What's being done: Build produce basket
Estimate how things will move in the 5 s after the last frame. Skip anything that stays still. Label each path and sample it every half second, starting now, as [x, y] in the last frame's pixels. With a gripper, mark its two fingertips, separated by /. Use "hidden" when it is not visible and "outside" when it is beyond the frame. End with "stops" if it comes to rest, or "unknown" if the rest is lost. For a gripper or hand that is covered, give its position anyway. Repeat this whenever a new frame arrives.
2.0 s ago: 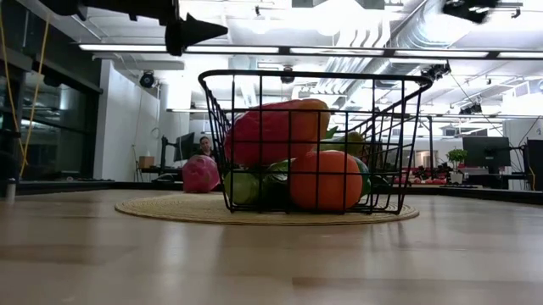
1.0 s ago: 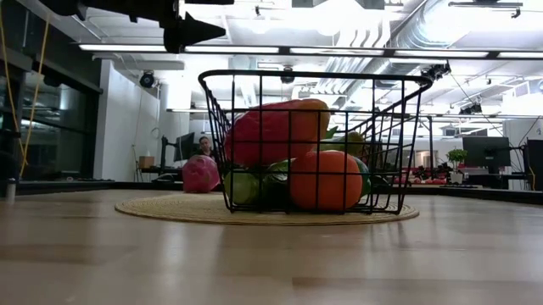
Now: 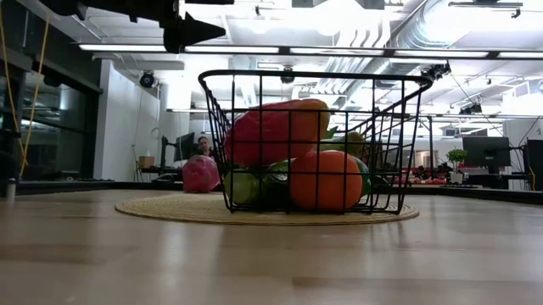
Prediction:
red bell pepper: hidden [413, 5] [335, 20] [326, 42] [322, 81] [318, 127] stops
robot's left gripper: [229, 21]/outside outside outside outside outside outside [209, 1]/outside [195, 75]/[221, 63] [195, 134]/[225, 129] [188, 160]/[218, 160] [186, 165]/[214, 166]
robot's right gripper: outside outside outside/[328, 7] [335, 26]/[333, 48] [332, 58]/[333, 80] [329, 29]/[328, 54] [339, 1]/[340, 30] outside/[345, 20] outside/[346, 25] stops

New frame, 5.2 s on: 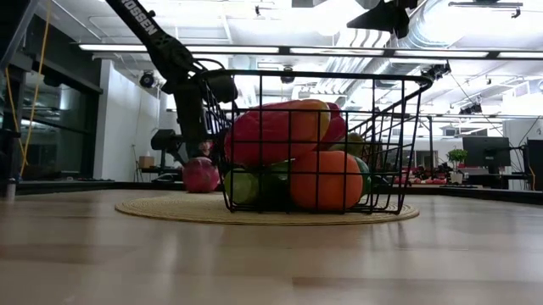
pink dragon fruit: [201, 174] [214, 86] [225, 20] [251, 2] [291, 40] [305, 96] [306, 100] [306, 94] [306, 88] [305, 85] hidden
robot's left gripper: [188, 166]/[212, 166] [199, 110]/[216, 107] outside outside [294, 17]/[302, 10] [300, 81]/[306, 84] [299, 81]/[306, 83] [301, 60]/[309, 55] [301, 60]/[311, 53] [301, 74]/[313, 66] [295, 56]/[307, 42]
robot's right gripper: outside/[346, 25] [340, 0]/[347, 27] outside/[346, 26] outside outside outside outside outside outside outside outside

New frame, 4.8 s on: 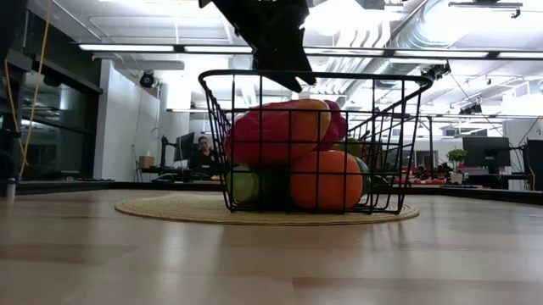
robot's left gripper: [301, 80]/[314, 71] outside outside outside outside outside outside outside outside outside outside

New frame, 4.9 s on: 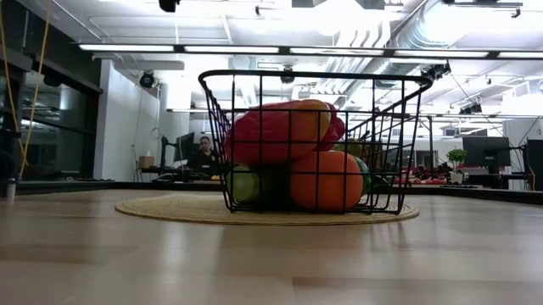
red grape bunch: hidden hidden [349, 4] [350, 24] [349, 65] [351, 81] [355, 78] [362, 83] [348, 121] stops
robot's right gripper: outside outside outside/[330, 11] [331, 35]/[333, 49] [330, 79]/[334, 90] [335, 95]/[339, 105] [351, 90]/[351, 103] [362, 85]/[360, 99] [345, 79]/[346, 93] [382, 67]/[382, 80] [364, 7]/[362, 32]

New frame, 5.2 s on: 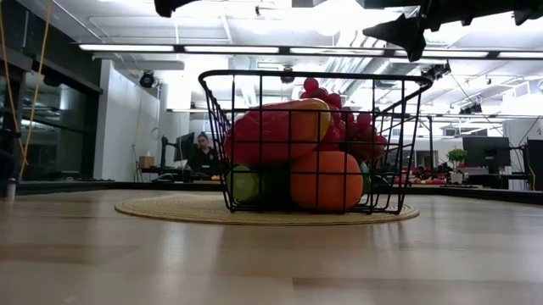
black grape bunch: hidden hidden hidden hidden hidden hidden hidden [60, 67] [120, 15] hidden hidden
robot's left gripper: outside [194, 41]/[207, 2] outside outside outside outside outside outside outside outside outside
robot's right gripper: [364, 7]/[362, 32] [363, 11]/[363, 35] [363, 18]/[364, 41] [364, 20]/[364, 43] [364, 22]/[365, 44] [364, 22]/[365, 44] [364, 24]/[365, 46] [365, 27]/[366, 49] [365, 27]/[366, 49] outside/[362, 14] outside

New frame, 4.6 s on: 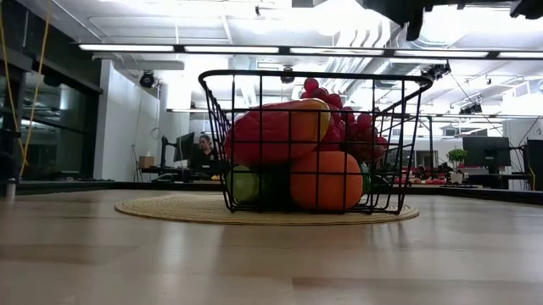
black grape bunch: hidden hidden [315, 24] [327, 70] [344, 100] [350, 105] stops
robot's left gripper: outside outside outside [339, 42]/[345, 36] [336, 65]/[350, 50] [287, 2]/outside outside outside outside [156, 24]/[156, 24] [158, 27]/[158, 27]
robot's right gripper: outside/[362, 4] outside outside/[364, 1] outside/[365, 5] outside/[365, 6] outside/[365, 7] outside/[365, 7] outside/[364, 6] outside/[364, 4] outside outside

